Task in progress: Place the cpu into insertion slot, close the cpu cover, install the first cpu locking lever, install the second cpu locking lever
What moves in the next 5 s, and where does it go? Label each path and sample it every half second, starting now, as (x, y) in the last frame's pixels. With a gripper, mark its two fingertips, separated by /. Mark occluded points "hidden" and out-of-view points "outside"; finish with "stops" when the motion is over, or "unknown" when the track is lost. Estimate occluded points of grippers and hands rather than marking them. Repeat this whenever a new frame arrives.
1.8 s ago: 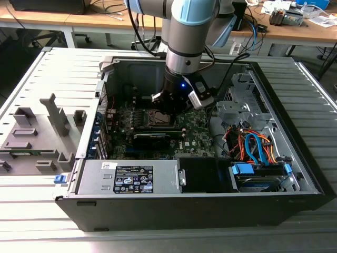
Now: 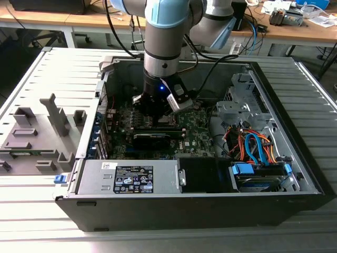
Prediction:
gripper: (155, 124)/(155, 125) (150, 125)/(150, 125) (147, 125)/(147, 125) stops

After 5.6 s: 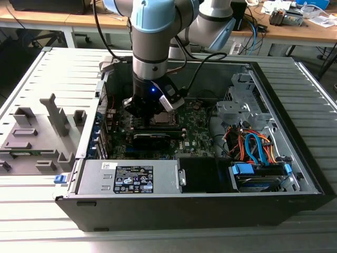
gripper: (147, 124)/(146, 124) (147, 123)/(146, 123) (150, 111)/(149, 111) (157, 111)/(157, 111) (158, 115)/(158, 115) (158, 116)/(158, 116) (159, 116)/(159, 116) (165, 117)/(165, 117) (166, 117)/(166, 117) (166, 119)/(166, 119) (169, 121)/(168, 121)

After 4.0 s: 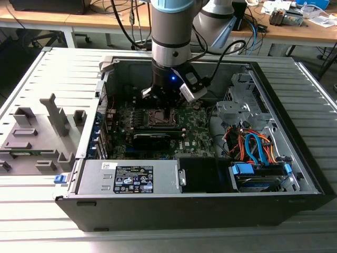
gripper: (166, 117)/(166, 117) (166, 119)/(166, 119) (169, 121)/(168, 121) (171, 123)/(171, 123) (171, 126)/(170, 126) (168, 126)/(168, 126) (162, 126)/(162, 126) (156, 126)/(156, 126) (154, 126)/(154, 126) (151, 126)/(151, 126) (149, 127)/(148, 127)

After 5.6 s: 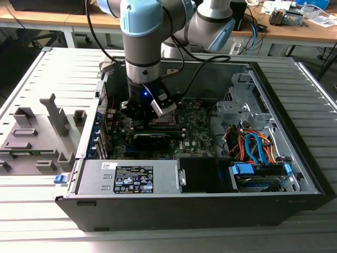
gripper: (146, 128)/(146, 128) (146, 127)/(145, 127) (145, 126)/(145, 126) (145, 124)/(145, 124) (145, 123)/(145, 123) (145, 122)/(145, 122) (149, 119)/(149, 119) (156, 119)/(156, 119) (163, 119)/(163, 119) (170, 119)/(170, 119) (171, 121)/(171, 121)

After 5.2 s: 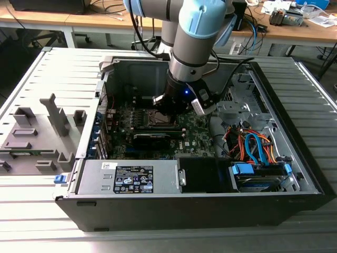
gripper: (171, 122)/(171, 122) (171, 124)/(171, 124) (171, 123)/(171, 123) (172, 123)/(171, 123) (171, 125)/(171, 125) (171, 127)/(171, 127) (165, 127)/(165, 127) (160, 127)/(160, 127) (153, 126)/(153, 126) (150, 127)/(150, 127) (147, 127)/(147, 127)

